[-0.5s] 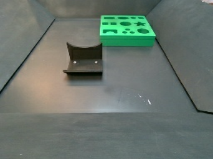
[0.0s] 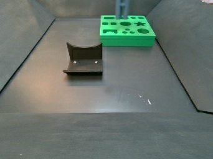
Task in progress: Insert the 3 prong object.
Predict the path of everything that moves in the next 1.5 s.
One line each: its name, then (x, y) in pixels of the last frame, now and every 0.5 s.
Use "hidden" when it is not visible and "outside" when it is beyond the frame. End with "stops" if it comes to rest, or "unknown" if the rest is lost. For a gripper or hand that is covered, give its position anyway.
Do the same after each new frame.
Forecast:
blue three-prong peg: (122, 3) (130, 10) (130, 12) (132, 14)

